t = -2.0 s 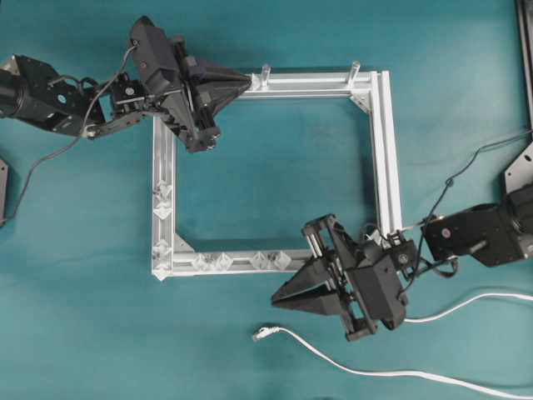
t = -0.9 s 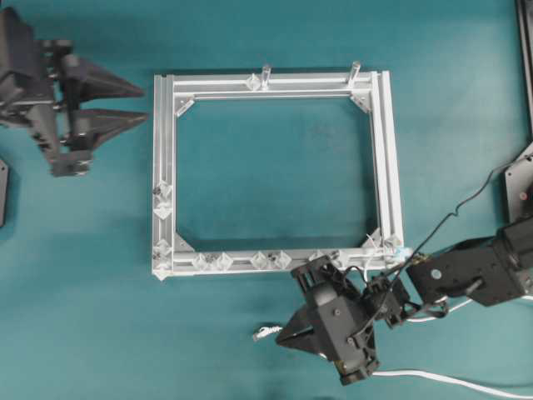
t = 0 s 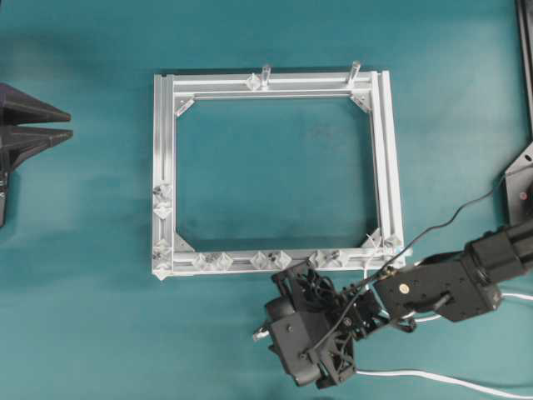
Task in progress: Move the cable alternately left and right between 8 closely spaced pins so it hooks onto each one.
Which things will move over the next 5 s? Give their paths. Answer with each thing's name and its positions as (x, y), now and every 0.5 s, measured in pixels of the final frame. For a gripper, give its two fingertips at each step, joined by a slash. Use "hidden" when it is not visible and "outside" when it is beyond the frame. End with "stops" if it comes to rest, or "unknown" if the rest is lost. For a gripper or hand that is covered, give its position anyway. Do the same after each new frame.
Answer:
white cable: (414, 373) (414, 373) (414, 372) (419, 361) (421, 351) (421, 338) (419, 322) (429, 320) stops
left gripper: (71, 117)/(73, 133) (69, 118)/(71, 135) (68, 122)/(70, 138) (68, 124)/(70, 140) (68, 126)/(70, 142) (62, 126)/(64, 143) (49, 124)/(51, 140) stops
right gripper: (268, 327)/(270, 348) (272, 326)/(275, 343) (274, 331)/(276, 337) (296, 339)/(298, 345) (315, 324)/(318, 333) (345, 303)/(348, 314) (370, 292)/(373, 303) (375, 259)/(376, 267) (364, 254)/(362, 262) (356, 252)/(354, 261) (357, 252)/(355, 261)

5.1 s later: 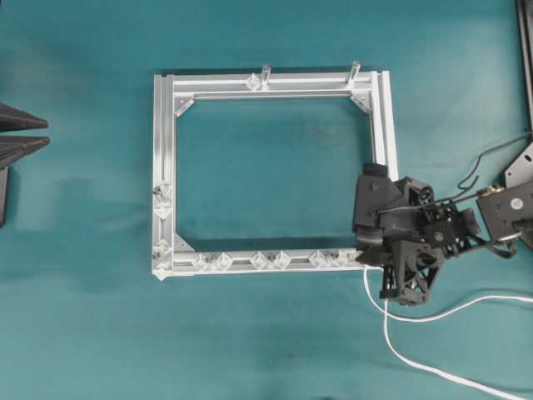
white cable: (426, 320) (426, 320) (419, 321) (414, 321) (411, 320) (412, 320) (413, 320) (413, 320) (415, 320) (422, 317) (428, 314)
right gripper: (357, 252)/(356, 261) (366, 242)/(365, 250) (352, 210)/(350, 217) (319, 210)/(317, 217) (298, 218)/(297, 226) (297, 242)/(295, 250) (298, 256)/(296, 264) (297, 257)/(295, 265) (298, 259)/(297, 267) (299, 276)/(297, 284) (284, 301)/(282, 309)

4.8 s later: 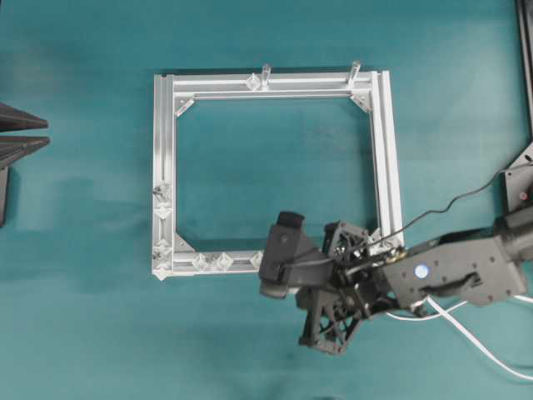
white cable: (429, 315) (426, 311) (422, 308) (418, 305) (418, 301) (418, 300) (418, 300) (414, 297) (410, 295) (404, 294) (399, 293)
right gripper: (298, 292)/(297, 301) (260, 315)/(259, 323) (235, 303)/(234, 311) (225, 278)/(223, 286) (225, 272)/(222, 280) (225, 271)/(222, 279) (225, 271)/(222, 279) (222, 242)/(220, 251) (214, 224)/(211, 232) (197, 220)/(194, 228) (179, 216)/(177, 224)

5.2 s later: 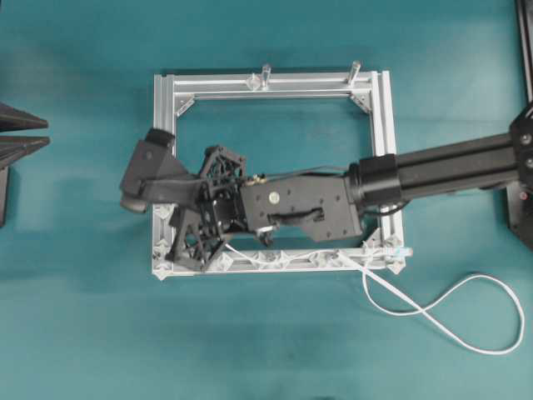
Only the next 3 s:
white cable: (396, 292) (397, 292) (396, 294) (396, 295) (395, 295) (389, 292) (379, 284)
right gripper: (173, 214)/(171, 223) (177, 252)/(175, 260) (175, 259)/(173, 267) (177, 264)/(174, 273) (173, 274)/(171, 282) (160, 298)/(159, 306) (140, 325)/(138, 333)

